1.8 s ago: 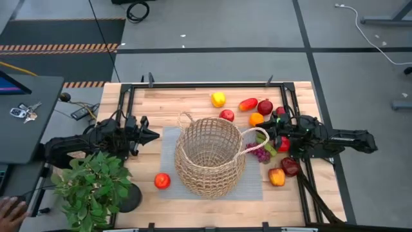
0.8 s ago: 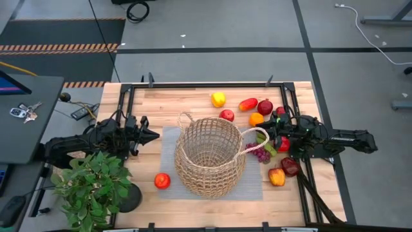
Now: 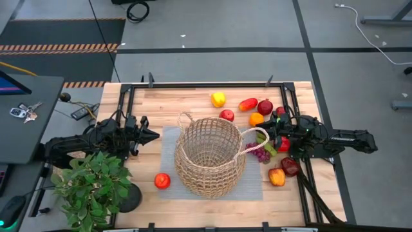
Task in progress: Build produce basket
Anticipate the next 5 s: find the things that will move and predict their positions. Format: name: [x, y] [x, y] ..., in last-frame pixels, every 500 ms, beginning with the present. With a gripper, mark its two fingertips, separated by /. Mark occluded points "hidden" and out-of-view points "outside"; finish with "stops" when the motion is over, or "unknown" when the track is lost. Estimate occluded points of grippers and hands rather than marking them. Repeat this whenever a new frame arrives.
robot's right gripper: [256, 129]/[255, 125] [256, 129]/[255, 125] [256, 129]/[255, 125] [256, 129]/[255, 125] [256, 126]/[256, 123] [255, 127]/[256, 123] [259, 113]/[262, 111] [257, 102]/[260, 100] [249, 97]/[253, 93] [247, 103]/[251, 93] [246, 108]/[247, 96]

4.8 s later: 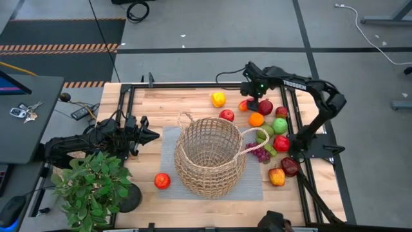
red-yellow mango: [248, 104] [248, 104] [248, 104] [249, 104] [250, 100] [248, 93] [244, 91] [239, 93] [237, 97] [231, 107] [224, 118]
robot's right gripper: [247, 107]/[249, 96] [245, 108]/[245, 94] [246, 110]/[245, 97] [248, 108]/[247, 99] [249, 104]/[249, 95] [247, 98]/[248, 88] [240, 97]/[242, 89] [239, 95]/[236, 86] [236, 102]/[231, 93] [230, 116]/[226, 105] [220, 128]/[219, 115]

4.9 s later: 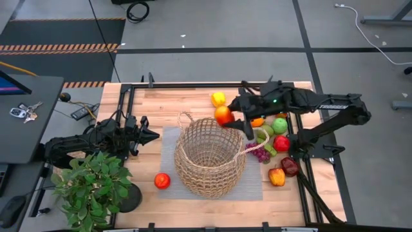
red-yellow mango: [225, 117] [223, 121] [221, 125] [218, 131] [214, 133] [211, 133] [207, 132] [205, 140] [206, 145] [207, 151] [201, 163]
robot's right gripper: [222, 126]/[221, 113] [221, 137]/[216, 123] [222, 131]/[215, 121] [220, 133]/[212, 129] [217, 134]/[209, 132] [211, 143]/[203, 134] [209, 140]/[201, 128] [207, 148]/[201, 137] [207, 153]/[202, 143] [211, 155]/[205, 144] [212, 148]/[204, 134]

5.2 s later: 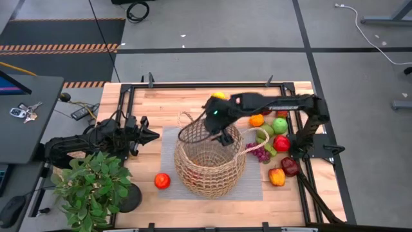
dark red pomegranate: [265, 108] [265, 108] [265, 108] [265, 108] [265, 108] [265, 108] [266, 107] [264, 106] [255, 102] [239, 93] [227, 96]
robot's right gripper: [211, 139]/[205, 123] [227, 102]/[226, 87] [245, 96]/[251, 84] [253, 111]/[261, 101] [258, 104]/[267, 94] [260, 109]/[270, 100] [260, 110]/[270, 102] [258, 109]/[267, 101] [249, 103]/[257, 96] [237, 91]/[241, 85] [231, 98]/[229, 87]

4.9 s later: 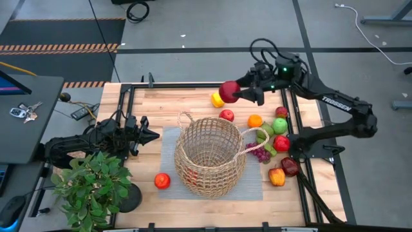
dark red pomegranate: [229, 92] [220, 114] [213, 132] [211, 143] [207, 149] [202, 154] [199, 158] [195, 157] stops
robot's right gripper: [232, 94]/[231, 84] [223, 120]/[220, 105] [216, 140]/[211, 123] [215, 152]/[208, 136] [207, 158]/[199, 144] [204, 165]/[195, 152] [203, 162]/[194, 147] [206, 139]/[200, 120] [226, 98]/[229, 82] [248, 110]/[253, 98] [254, 119]/[259, 108]

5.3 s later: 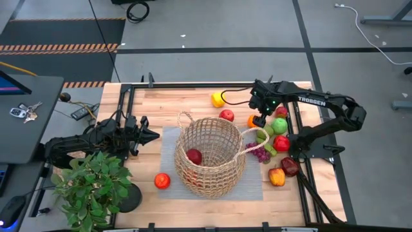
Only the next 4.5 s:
orange: [255, 121] [255, 121] [255, 121] [255, 121] [255, 120] [255, 117] [249, 107] [239, 100] [233, 103] [228, 112]
robot's right gripper: [254, 124]/[259, 114] [251, 127]/[256, 116] [250, 128]/[256, 116] [251, 126]/[257, 115] [251, 129]/[257, 118] [252, 127]/[258, 118] [245, 116]/[251, 106] [232, 105]/[236, 93] [228, 113]/[231, 100] [224, 120]/[226, 106]

